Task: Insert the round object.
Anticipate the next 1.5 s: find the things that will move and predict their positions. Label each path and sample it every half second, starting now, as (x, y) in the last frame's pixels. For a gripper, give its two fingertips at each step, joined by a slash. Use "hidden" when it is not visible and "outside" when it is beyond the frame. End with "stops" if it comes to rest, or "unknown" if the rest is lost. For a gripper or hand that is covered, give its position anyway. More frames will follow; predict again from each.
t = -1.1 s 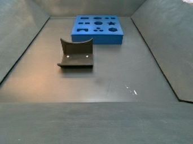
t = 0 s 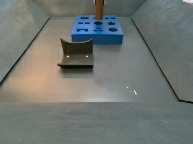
brown cylindrical peg: (99, 7) (100, 12) (99, 14) (99, 22)
robot gripper: (94, 4)/(105, 4) (94, 9)/(105, 9) (93, 11)/(104, 11) (95, 20)/(104, 20)

